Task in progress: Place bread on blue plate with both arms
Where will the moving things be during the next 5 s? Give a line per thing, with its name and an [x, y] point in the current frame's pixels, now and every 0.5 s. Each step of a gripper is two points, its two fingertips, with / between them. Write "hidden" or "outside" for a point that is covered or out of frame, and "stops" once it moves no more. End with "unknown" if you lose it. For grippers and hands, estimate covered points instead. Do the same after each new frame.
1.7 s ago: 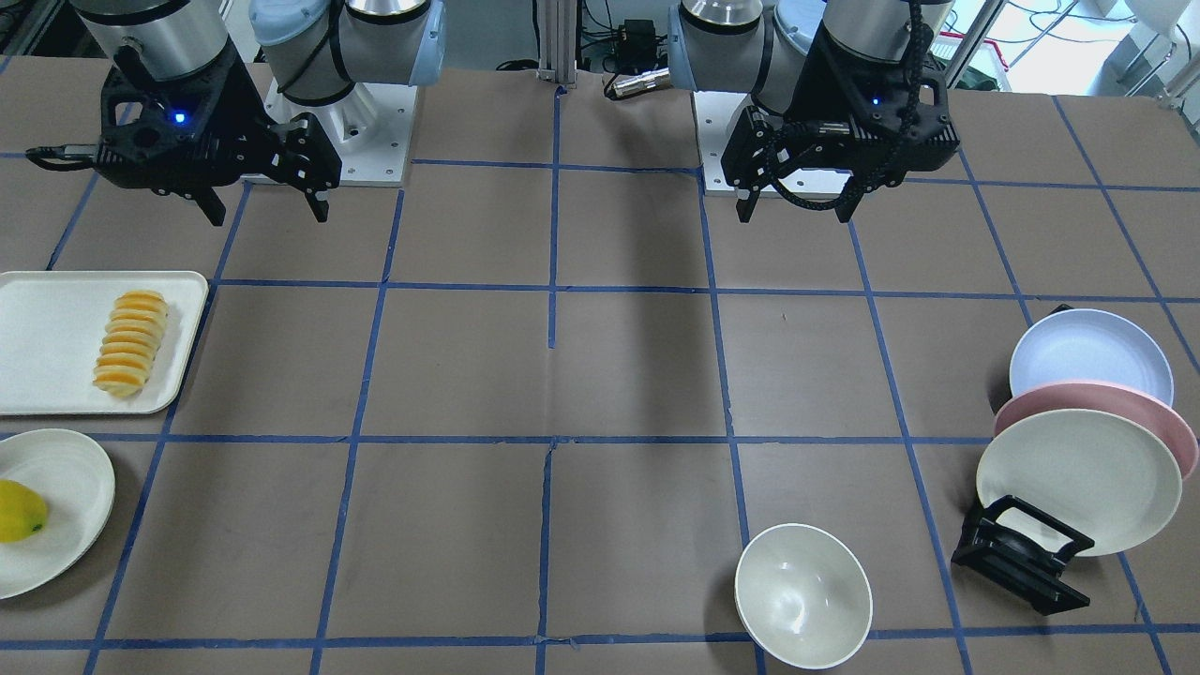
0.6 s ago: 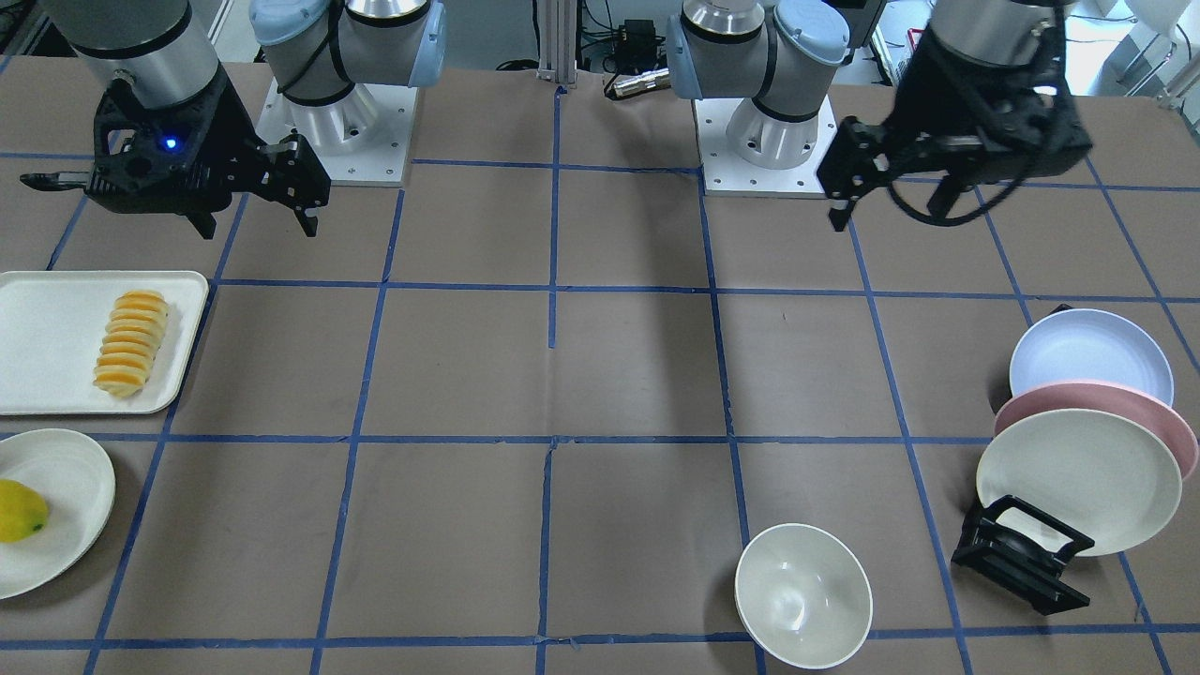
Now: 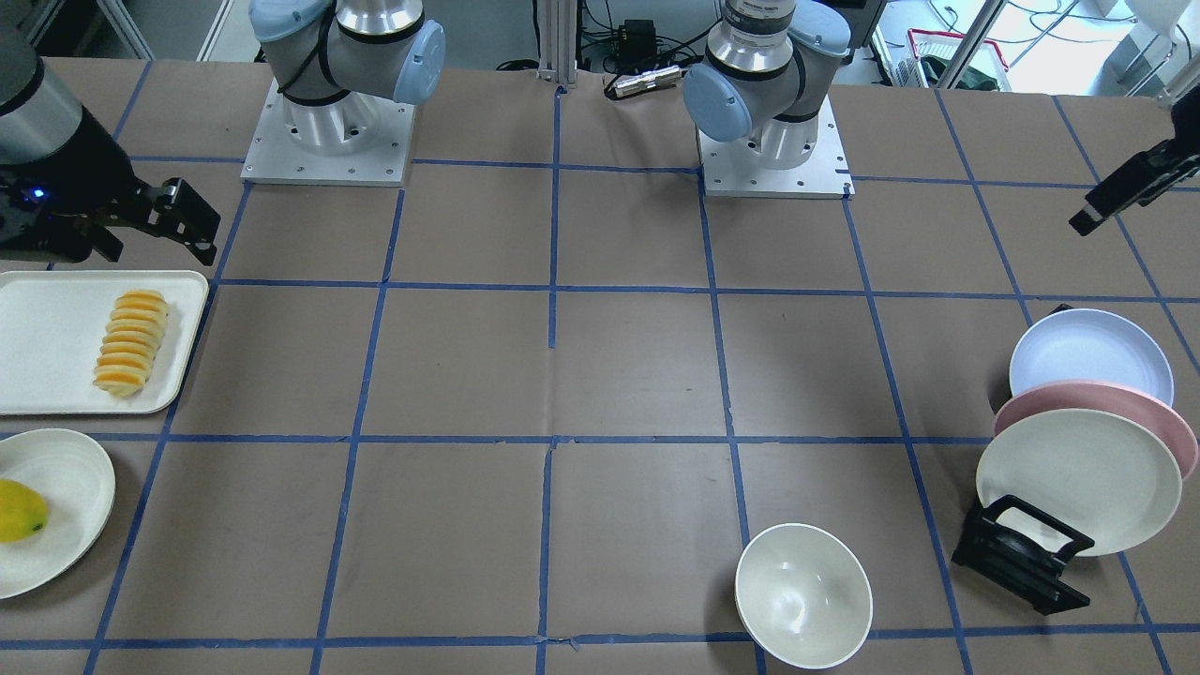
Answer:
ridged yellow bread loaf: [131, 343] [131, 343] [131, 343] [131, 343] [131, 343] [131, 343] [128, 342] [99, 331] [92, 318] [114, 305] [135, 292]
light blue plate: [1091, 366] [1091, 366] [1091, 366] [1091, 366] [1091, 366] [1091, 366] [1093, 364] [1103, 356] [1073, 338] [996, 311] [918, 283]
robot's left gripper: [1131, 203]/[1075, 230] [1184, 230]/[1145, 262] [1179, 276]/[1144, 311] [1161, 294]/[1128, 329] [1143, 304]/[1116, 333] [1133, 325]/[1123, 336] [1135, 340]/[1134, 341] [1149, 334]/[1149, 334] [1156, 291]/[1156, 291] [1124, 231]/[1124, 231] [994, 247]/[994, 247]
robot's right gripper: [215, 260]/[127, 257] [149, 301]/[70, 294] [134, 326]/[61, 321] [139, 338]/[70, 332] [154, 344]/[88, 339] [162, 345]/[98, 340] [151, 345]/[122, 342] [117, 335]/[104, 334] [82, 322]/[72, 321] [102, 302]/[91, 300] [149, 294]/[138, 292]

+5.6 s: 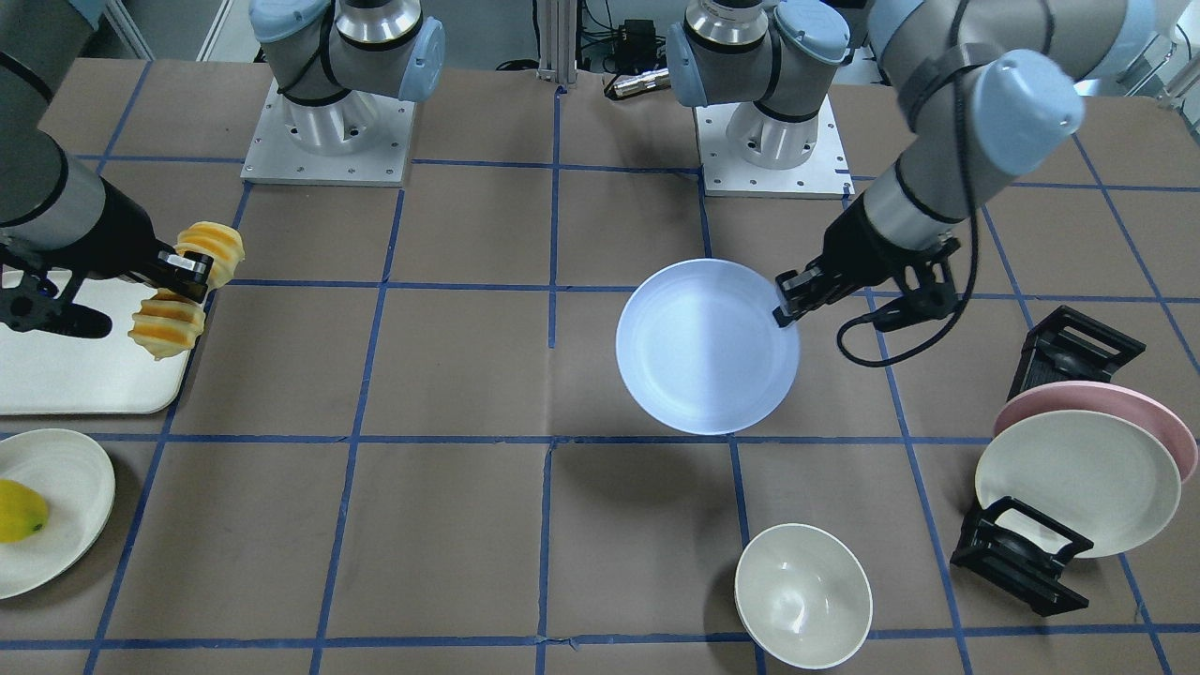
ridged yellow bread loaf: [189, 291] [260, 291] [334, 312] [404, 336] [467, 360] [530, 384] stops
light blue plate: [707, 347] [605, 384] [561, 385] [542, 382] stops
robot's left gripper: [779, 320]/[779, 320] [669, 361]/[669, 361] [618, 362]/[618, 362] [610, 354]/[610, 354] [666, 352]/[624, 362] [772, 313]/[700, 316] [837, 268]/[751, 260] [852, 230]/[762, 221] [854, 225]/[763, 216] [860, 235]/[768, 227] [859, 233]/[767, 225]
robot's right gripper: [205, 294]/[194, 292] [276, 295]/[265, 292] [349, 315]/[339, 312] [416, 342]/[405, 340] [470, 370]/[460, 369] [535, 380]/[525, 380] [549, 373]/[540, 373] [563, 377]/[533, 376] [583, 375]/[517, 373] [545, 363]/[472, 359] [436, 321]/[353, 318]

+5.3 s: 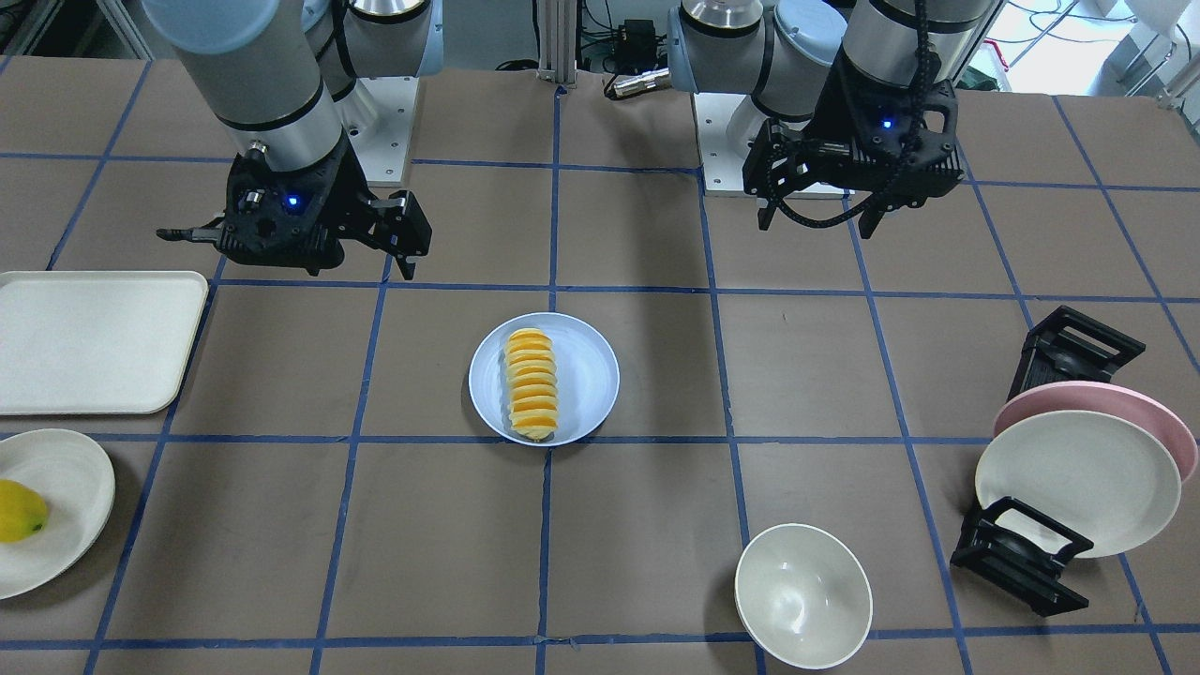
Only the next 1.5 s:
robot's right gripper: [410, 277]/[324, 273] [379, 256]/[293, 250] [347, 233]/[259, 223] [324, 232]/[236, 218]

